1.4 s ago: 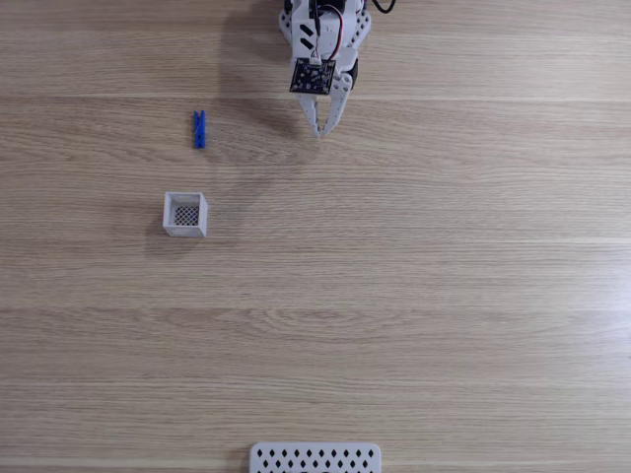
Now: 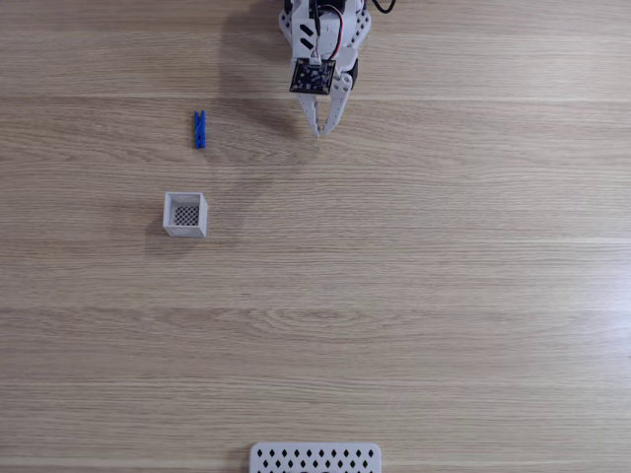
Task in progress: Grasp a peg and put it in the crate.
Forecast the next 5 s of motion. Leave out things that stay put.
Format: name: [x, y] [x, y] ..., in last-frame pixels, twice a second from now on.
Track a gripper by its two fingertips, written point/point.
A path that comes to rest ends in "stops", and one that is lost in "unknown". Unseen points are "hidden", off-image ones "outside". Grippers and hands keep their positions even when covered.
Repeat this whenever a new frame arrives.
gripper: [322, 130]/[323, 130] [322, 130]/[323, 130] [322, 130]/[323, 130] [322, 130]/[323, 130] [321, 126]/[321, 126] [236, 106]/[237, 106] [197, 101]/[213, 101] [192, 126]/[215, 125] [188, 128]/[211, 127] [192, 125]/[207, 124] [186, 127]/[191, 127]

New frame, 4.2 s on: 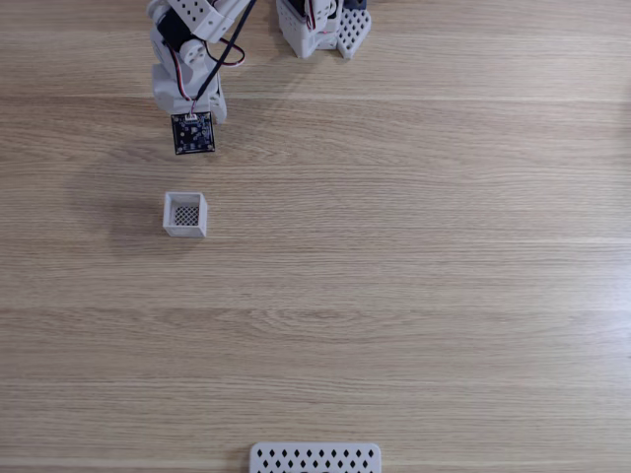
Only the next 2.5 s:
blue clothes peg: hidden hidden [135, 164] [149, 178] [165, 197] [175, 208]
gripper: [190, 125]/[213, 125] [192, 124]/[197, 124] [154, 145]/[159, 146] [154, 197]/[159, 200] [180, 199]/[185, 202] [181, 202]/[200, 214]

